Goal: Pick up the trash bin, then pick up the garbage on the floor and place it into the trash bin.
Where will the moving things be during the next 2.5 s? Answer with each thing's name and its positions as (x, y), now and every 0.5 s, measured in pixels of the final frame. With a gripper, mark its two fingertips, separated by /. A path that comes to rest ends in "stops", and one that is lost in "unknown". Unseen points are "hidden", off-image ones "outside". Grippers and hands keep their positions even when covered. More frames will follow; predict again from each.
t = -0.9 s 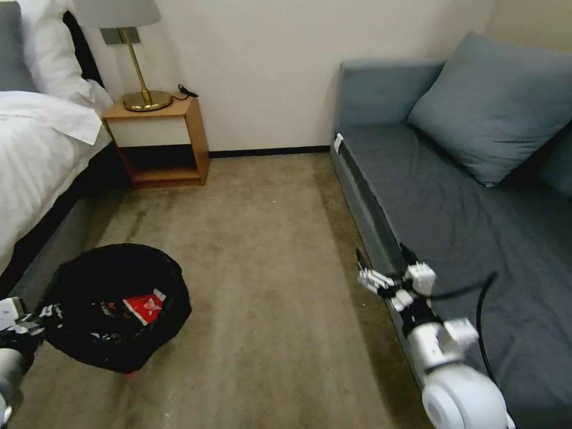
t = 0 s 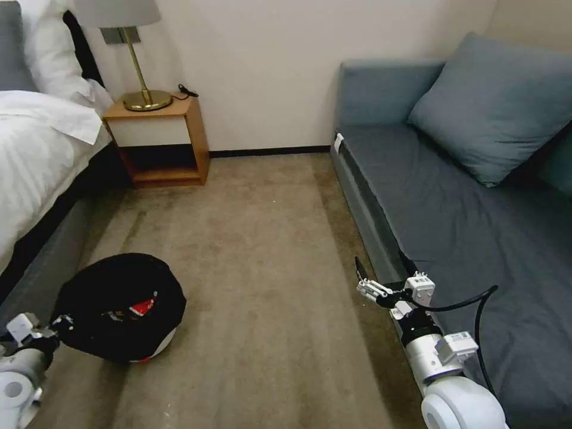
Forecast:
robot's left gripper: (71, 313)/(73, 311) (62, 324)/(70, 317) (27, 329)/(59, 306) (51, 273)/(104, 263) (101, 276)/(157, 278) (100, 276)/(155, 278)

